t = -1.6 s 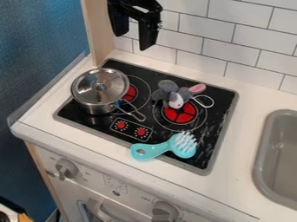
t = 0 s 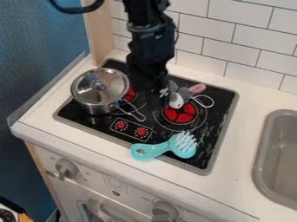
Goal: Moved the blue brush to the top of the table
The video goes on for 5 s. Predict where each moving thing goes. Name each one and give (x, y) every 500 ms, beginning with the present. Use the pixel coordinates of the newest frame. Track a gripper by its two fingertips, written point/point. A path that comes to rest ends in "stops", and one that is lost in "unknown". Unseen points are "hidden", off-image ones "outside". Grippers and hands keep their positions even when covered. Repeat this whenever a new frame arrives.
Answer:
blue brush: (165, 146) (165, 146) (166, 148) (174, 148) (185, 144) (194, 139) (201, 123) (194, 102) (184, 86) (166, 73) (162, 72)
gray plush mouse: (176, 94) (176, 94) (176, 94) (176, 94) (176, 94) (176, 94) (176, 94) (172, 91) (158, 82) (141, 73) (129, 69)
steel pot with lid: (102, 92) (102, 92) (102, 92) (102, 92) (102, 92) (102, 92) (102, 92) (102, 92) (101, 92) (99, 93) (96, 95)
black robot gripper: (136, 92)/(155, 108) (143, 124)/(150, 144) (161, 146)/(162, 167) (175, 148)/(176, 164) (180, 143)/(189, 156) (183, 140)/(204, 149) (192, 133)/(212, 133) (186, 113)/(206, 110) (177, 97)/(195, 91) (159, 85)/(176, 78) (154, 83)/(170, 77)

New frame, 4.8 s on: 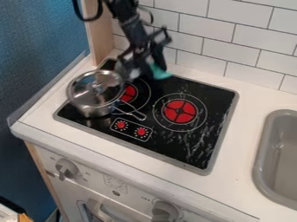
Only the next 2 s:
blue brush: (156, 66) (171, 82) (177, 91) stops
black robot gripper: (148, 77)/(164, 70) (163, 92)/(180, 89) (168, 101)/(186, 98) (162, 95)/(191, 93) (159, 92)/(195, 90)

